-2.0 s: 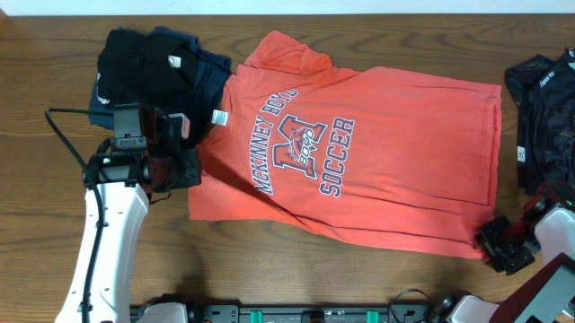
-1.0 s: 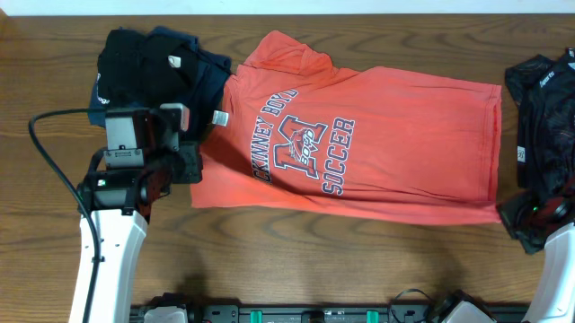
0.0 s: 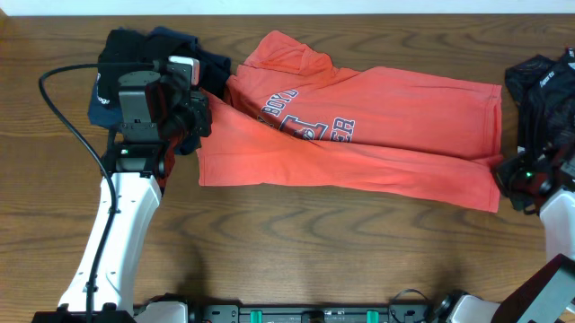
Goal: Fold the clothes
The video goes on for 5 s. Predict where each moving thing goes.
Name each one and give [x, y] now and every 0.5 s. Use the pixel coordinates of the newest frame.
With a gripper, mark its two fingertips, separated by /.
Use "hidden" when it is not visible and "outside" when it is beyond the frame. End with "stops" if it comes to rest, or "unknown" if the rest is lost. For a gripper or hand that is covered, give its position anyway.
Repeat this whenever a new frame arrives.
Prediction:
robot's left gripper: [202, 96]/[203, 96] [200, 98]/[201, 98] [185, 111]/[226, 117] [181, 165]/[222, 166] [187, 188]/[225, 186] [189, 186]/[224, 184] [193, 185]/[223, 183] [203, 188]/[214, 187] stops
robot's right gripper: [493, 169]/[493, 169] [479, 151]/[492, 175] [479, 153]/[493, 177] [487, 188]/[501, 215] [483, 199]/[490, 216] [492, 205]/[493, 209] [489, 203]/[495, 216] [495, 207]/[495, 207] [493, 206]/[501, 224] [492, 198]/[497, 212] [488, 205]/[488, 205]

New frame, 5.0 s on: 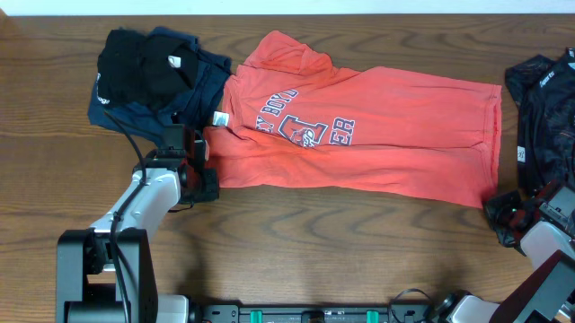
red printed T-shirt: [350, 133] [354, 136] [368, 144] [368, 144] [358, 153] [348, 167] stops
robot's left gripper: [204, 188]/[213, 188] [205, 199]/[209, 198] [194, 190]/[217, 188] [219, 182]/[221, 181] [188, 176]/[189, 176] [178, 191]/[186, 188] [170, 194]/[196, 185] [212, 154]/[225, 153] [215, 102]/[237, 102] [202, 148]/[226, 147] [208, 155]/[215, 155]
robot's right gripper: [488, 205]/[488, 205] [504, 218]/[504, 218] [519, 232]/[519, 232] [519, 232]/[519, 232] [523, 234]/[523, 234] [519, 232]/[522, 242] [512, 196]/[520, 215] [480, 151]/[488, 162] [478, 103]/[490, 113] [470, 122]/[485, 134] [471, 125]/[487, 137]

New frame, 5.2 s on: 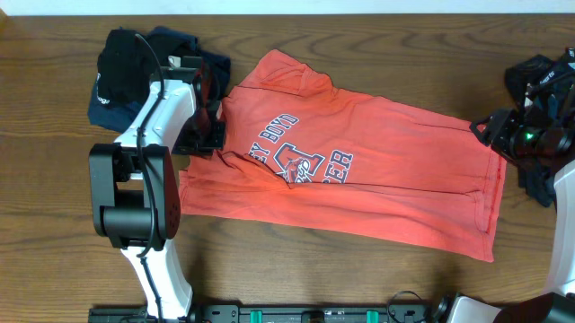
robot's left gripper: [211, 157]/[212, 157] [210, 146]/[222, 146] [208, 158]/[226, 159] [214, 169]/[215, 169] [220, 180]/[221, 180] [208, 185]/[229, 184] [207, 168]/[226, 168] [214, 180]/[215, 180] [216, 170]/[217, 170] [229, 144]/[230, 144] [227, 132]/[228, 132]

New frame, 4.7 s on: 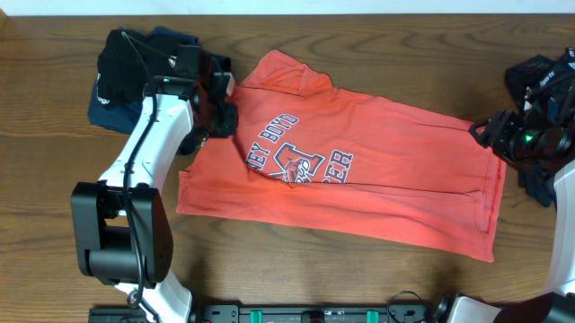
robot's left gripper: [231, 127]/[232, 127] [221, 142]/[222, 142] [209, 157]/[227, 158] [231, 161]/[249, 163] [225, 169]/[234, 170] [229, 170]/[237, 171] [243, 165]/[244, 165] [247, 142]/[248, 142] [247, 125]/[260, 126] [233, 140]/[254, 140] [269, 148]/[271, 149]

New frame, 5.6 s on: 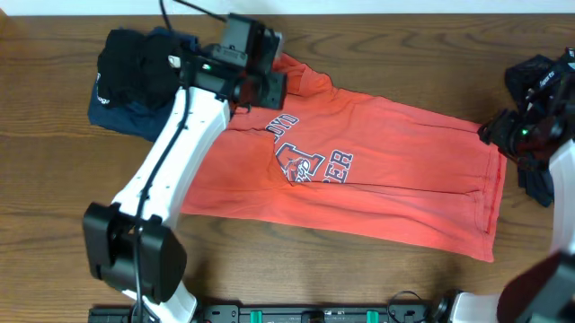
red printed T-shirt: [345, 168] [345, 168] [345, 168] [345, 168] [345, 168] [350, 168] [363, 169] [365, 170] [355, 174] [340, 181] [333, 184]
robot's left gripper: [264, 87]/[284, 91] [234, 65]/[255, 68] [221, 133]/[244, 135] [171, 142]/[204, 142] [164, 154]/[200, 153] [163, 153]/[201, 153] [167, 170]/[205, 167] [184, 211]/[219, 202] [215, 221]/[216, 220] [177, 246]/[182, 241] [176, 242]/[195, 228]
robot's right gripper: [480, 131]/[503, 147] [477, 123]/[495, 140] [469, 160]/[485, 180] [489, 204]/[506, 230] [462, 236]/[480, 266] [483, 251]/[483, 251] [507, 231]/[518, 254] [514, 203]/[523, 231] [508, 184]/[515, 209] [509, 183]/[516, 207] [503, 159]/[512, 180]

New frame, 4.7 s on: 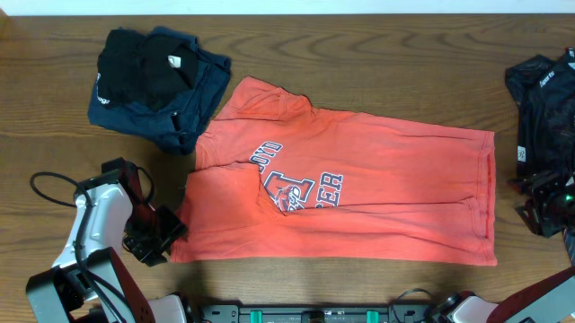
red printed T-shirt: [333, 184] [333, 184] [333, 184] [345, 183] [350, 183] stops
robot's left gripper: [168, 254]/[185, 238] [187, 198]/[205, 190] [216, 166]/[227, 165] [212, 169]/[231, 167] [207, 134]/[234, 133] [225, 100]/[249, 100] [249, 109]/[263, 110] [238, 108]/[263, 111] [235, 108]/[260, 111] [243, 97]/[265, 100] [253, 109]/[265, 111]
robot's right gripper: [511, 181]/[518, 205] [488, 144]/[499, 161] [471, 158]/[473, 160] [490, 164]/[492, 166] [476, 125]/[490, 138] [483, 113]/[499, 128] [481, 119]/[497, 133] [481, 121]/[497, 136] [481, 122]/[497, 137] stops

